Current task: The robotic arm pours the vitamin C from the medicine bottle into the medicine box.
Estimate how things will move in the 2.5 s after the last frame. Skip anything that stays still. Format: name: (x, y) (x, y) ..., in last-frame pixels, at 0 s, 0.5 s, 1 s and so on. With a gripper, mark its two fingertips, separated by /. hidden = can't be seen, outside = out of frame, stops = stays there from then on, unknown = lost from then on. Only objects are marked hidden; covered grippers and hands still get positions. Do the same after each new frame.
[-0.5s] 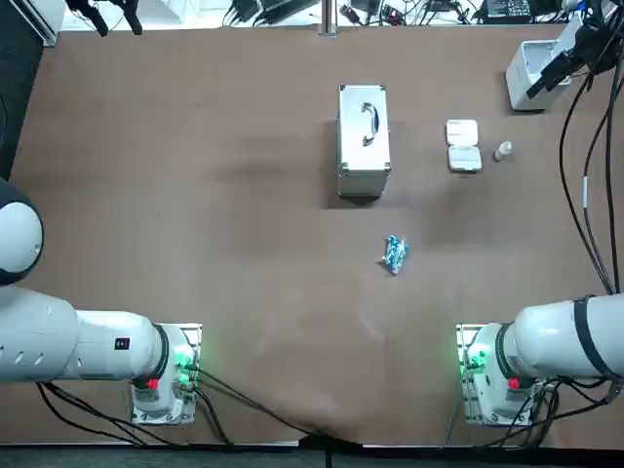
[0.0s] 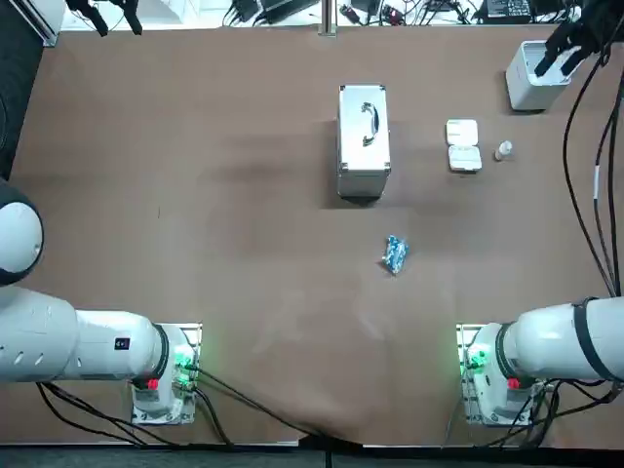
right gripper: (538, 74)/(565, 73) (542, 55)/(575, 54) (542, 47)/(576, 46) (543, 39)/(578, 38) (543, 27)/(579, 26) (542, 19)/(578, 18)

